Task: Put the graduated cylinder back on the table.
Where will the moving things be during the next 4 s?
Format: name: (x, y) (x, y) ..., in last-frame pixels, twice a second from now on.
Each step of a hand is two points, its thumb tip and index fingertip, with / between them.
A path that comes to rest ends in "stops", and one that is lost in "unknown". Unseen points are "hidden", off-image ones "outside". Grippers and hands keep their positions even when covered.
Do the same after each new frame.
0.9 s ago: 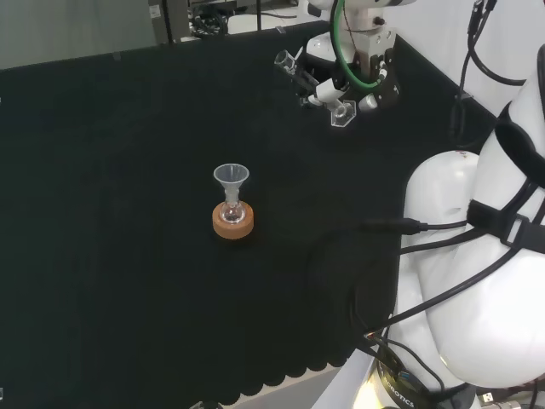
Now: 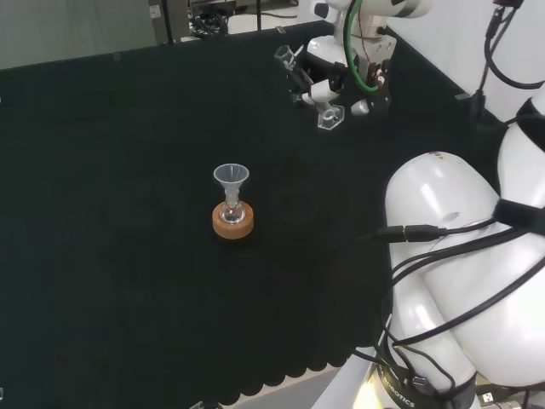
clear graduated cylinder: (307, 87) (299, 91) (290, 95) (282, 99) (278, 104) stops
robot hand: (295, 98)/(290, 80) (286, 100)/(284, 82) (276, 101)/(278, 84) (267, 103)/(272, 86) (264, 108)/(267, 91) (266, 109)/(264, 92) (271, 99)/(266, 77) (273, 83)/(270, 53) (275, 68)/(274, 29)

